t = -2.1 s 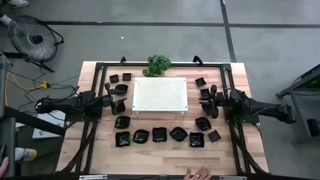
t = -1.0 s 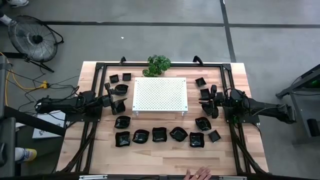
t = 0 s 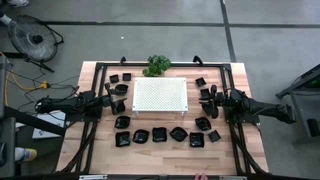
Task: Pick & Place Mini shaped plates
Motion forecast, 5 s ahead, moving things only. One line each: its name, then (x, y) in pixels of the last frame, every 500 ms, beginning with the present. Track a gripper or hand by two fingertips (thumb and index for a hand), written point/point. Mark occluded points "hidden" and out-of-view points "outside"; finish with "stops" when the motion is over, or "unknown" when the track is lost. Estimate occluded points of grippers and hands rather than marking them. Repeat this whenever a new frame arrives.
hand on the right: (190, 179)/(198, 174) outside outside outside outside outside outside (220, 177)/(234, 171) (213, 171)/(223, 161) (210, 168)/(221, 159) (209, 168)/(219, 157)
robot's right gripper: (199, 102)/(199, 99) (199, 102)/(199, 99) (199, 102)/(199, 99) (199, 102)/(199, 99) (198, 102)/(198, 100) (196, 92)/(196, 90) (200, 77)/(201, 76) (208, 76)/(210, 75) (207, 79)/(209, 78) (204, 81)/(208, 79) (202, 81)/(206, 80)

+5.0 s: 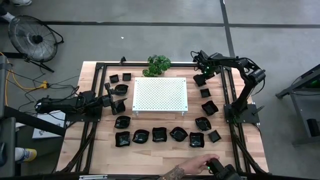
small black square dish: (201, 82) (201, 82) (201, 82) (200, 83) (197, 84) (194, 85) (188, 86) (181, 87) stops
robot's right gripper: (202, 81)/(206, 80) (203, 82)/(205, 80) (203, 82)/(204, 81) (204, 81)/(204, 81) (207, 79)/(207, 79) (200, 81)/(200, 81) (191, 84)/(191, 84) (183, 87)/(183, 87) (183, 87)/(183, 87) (183, 87)/(184, 88) (192, 86)/(194, 86)

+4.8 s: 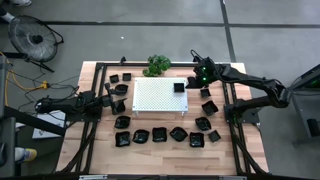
small black square dish: (205, 93) (205, 93) (205, 93) (205, 93) (205, 93) (206, 93) (206, 92) (206, 91) (196, 86) (182, 85) (179, 86)
robot's right gripper: (185, 87)/(187, 87) (200, 88)/(203, 87) (210, 90)/(213, 88) (209, 92)/(212, 91) (208, 93)/(211, 92) (208, 93)/(210, 92) (208, 92)/(209, 92) (209, 88)/(209, 88) (199, 83)/(199, 83) (184, 84)/(184, 84) (181, 86)/(181, 86)

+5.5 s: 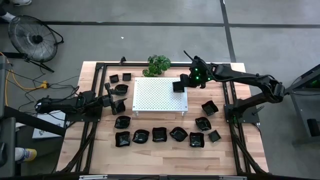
robot's right gripper: (182, 85)/(182, 85) (182, 86)/(183, 86) (183, 86)/(183, 86) (181, 87)/(183, 87) (182, 87)/(186, 86) (198, 92)/(201, 90) (212, 98)/(216, 96) (211, 106)/(215, 105) (210, 105)/(214, 104) (209, 104)/(213, 102) (205, 106)/(208, 103)

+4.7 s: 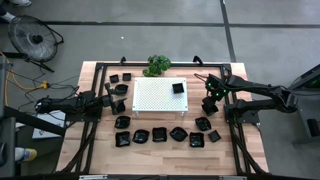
robot's right gripper: (207, 103)/(210, 101) (205, 107)/(208, 105) (205, 110)/(208, 108) (202, 111)/(207, 107) (201, 111)/(206, 107) (201, 111)/(205, 108) (204, 113)/(208, 110) (204, 113)/(209, 109) (205, 113)/(209, 109) (204, 113)/(208, 109) (204, 113)/(207, 110)

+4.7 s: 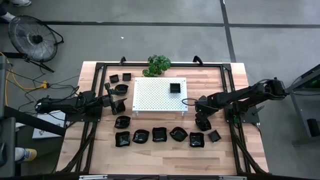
black wavy square dish: (210, 108) (209, 108) (209, 107) (207, 101) (205, 89) (200, 79) (178, 80) (159, 90) stops
robot's right gripper: (204, 113)/(207, 110) (205, 112)/(206, 111) (205, 112)/(205, 111) (207, 105)/(207, 105) (205, 96)/(205, 96) (192, 90)/(192, 90) (175, 90)/(175, 90) (164, 96)/(164, 96) (163, 93)/(163, 93) stops

